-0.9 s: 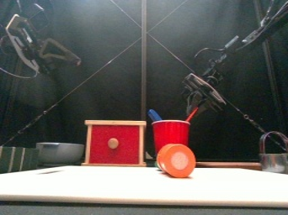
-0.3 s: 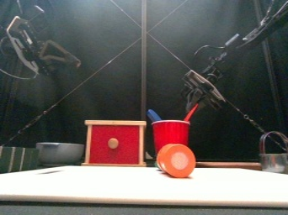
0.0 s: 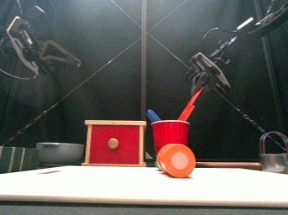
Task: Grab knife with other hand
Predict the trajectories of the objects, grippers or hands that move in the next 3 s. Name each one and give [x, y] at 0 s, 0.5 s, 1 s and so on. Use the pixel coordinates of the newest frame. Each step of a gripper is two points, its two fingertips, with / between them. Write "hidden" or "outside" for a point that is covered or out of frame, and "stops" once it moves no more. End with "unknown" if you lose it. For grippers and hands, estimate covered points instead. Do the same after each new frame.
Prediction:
red plastic knife: [188, 110] [188, 92] [177, 77] [160, 72] [152, 70] stops
left gripper: [80, 63]/[78, 67] [81, 64]/[79, 68] [89, 66]/[87, 71] [99, 55]/[100, 66] [117, 57]/[115, 70] [130, 71]/[124, 78] [131, 76]/[127, 79]
right gripper: [193, 93]/[198, 96] [200, 73]/[204, 75] [197, 56]/[200, 59] [186, 49]/[189, 52] [180, 46]/[182, 50] [179, 44]/[182, 48] [179, 43]/[182, 47]

